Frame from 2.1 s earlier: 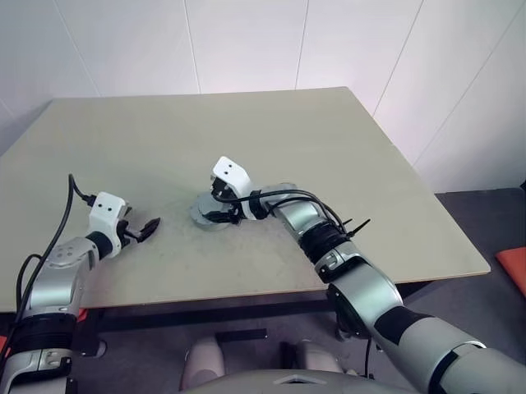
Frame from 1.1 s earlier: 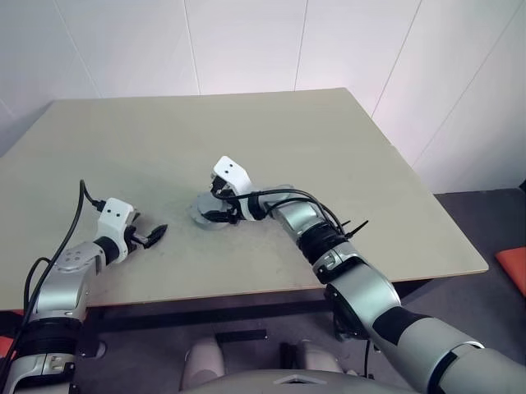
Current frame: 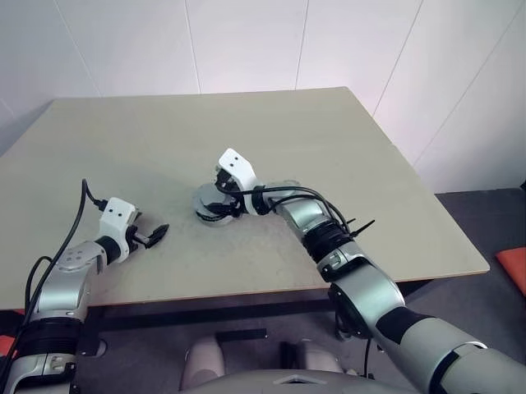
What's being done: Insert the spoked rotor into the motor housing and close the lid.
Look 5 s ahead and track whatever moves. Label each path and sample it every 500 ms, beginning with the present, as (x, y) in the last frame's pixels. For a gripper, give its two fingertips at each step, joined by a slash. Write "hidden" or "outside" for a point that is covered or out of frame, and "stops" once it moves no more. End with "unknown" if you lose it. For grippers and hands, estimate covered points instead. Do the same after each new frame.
round gray lid: (213, 199) (218, 204) (218, 203) (218, 203) (218, 203) (220, 203) stops
left gripper: (169, 225)/(141, 213) (170, 225)/(142, 213) (170, 225)/(143, 213) (171, 225)/(143, 214) (171, 226)/(143, 215) (173, 227)/(145, 216) (204, 200)/(185, 197) (209, 197)/(201, 197) (208, 201)/(203, 201) stops
right gripper: (204, 207)/(218, 190) (207, 213)/(221, 195) (208, 211)/(223, 191) (207, 211)/(222, 192) (206, 210)/(221, 192) (209, 210)/(223, 193) (210, 210)/(224, 193) (211, 211)/(225, 193) (218, 205)/(236, 187) (237, 200)/(248, 193) (243, 196)/(247, 197)

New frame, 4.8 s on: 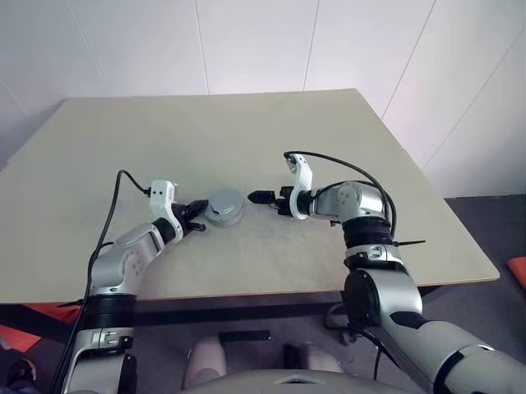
round gray lid: (224, 203) (221, 201) (218, 199) (221, 181) (224, 159) (212, 142) (205, 148) (204, 151) (190, 155) (151, 169) (121, 184)
gray motor housing: (224, 209) (221, 207) (219, 206) (221, 186) (225, 163) (212, 148) (205, 154) (204, 156) (190, 160) (151, 173) (122, 187)
left gripper: (208, 201)/(204, 202) (205, 202)/(201, 203) (202, 203)/(198, 204) (194, 193)/(191, 197) (183, 181)/(182, 188) (186, 167)/(186, 180) (191, 148)/(195, 170) (199, 142)/(201, 163) (190, 149)/(190, 164) (151, 162)/(152, 175) (105, 170)/(109, 183)
right gripper: (247, 196)/(251, 198) (238, 195)/(241, 197) (228, 193)/(231, 196) (233, 175)/(236, 181) (240, 154)/(243, 162) (228, 137)/(232, 147) (220, 142)/(225, 152) (219, 144)/(224, 154) (228, 140)/(235, 151) (240, 133)/(250, 148) (239, 139)/(250, 152)

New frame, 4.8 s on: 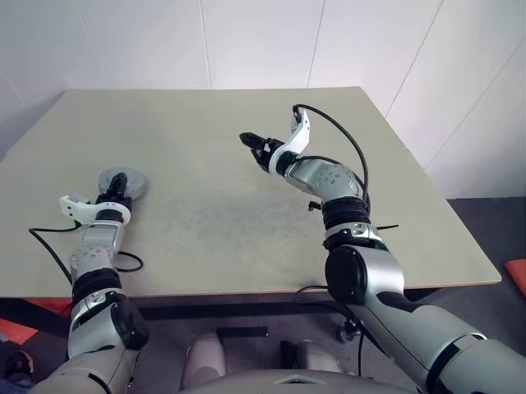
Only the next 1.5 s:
left gripper: (122, 172)/(125, 185) (81, 166)/(86, 179) (158, 142)/(136, 150) (203, 169)/(177, 164)
right gripper: (239, 135)/(250, 149) (238, 144)/(249, 157) (251, 144)/(268, 141) (279, 155)/(297, 147)

